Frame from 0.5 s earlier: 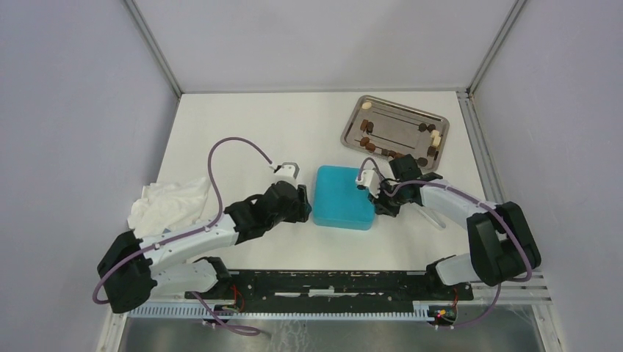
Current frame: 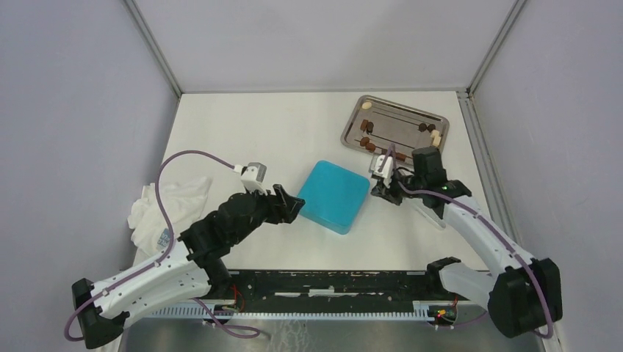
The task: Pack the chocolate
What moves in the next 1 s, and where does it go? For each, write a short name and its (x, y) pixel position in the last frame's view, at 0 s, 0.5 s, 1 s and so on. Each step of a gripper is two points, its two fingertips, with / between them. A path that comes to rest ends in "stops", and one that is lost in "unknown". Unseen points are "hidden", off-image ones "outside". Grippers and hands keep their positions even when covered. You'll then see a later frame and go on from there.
robot's left gripper: (285, 198)/(304, 200) (284, 161)/(305, 167) (271, 160)/(296, 166)
robot's right gripper: (371, 193)/(371, 191) (386, 163)/(406, 137) (405, 129)/(437, 103)

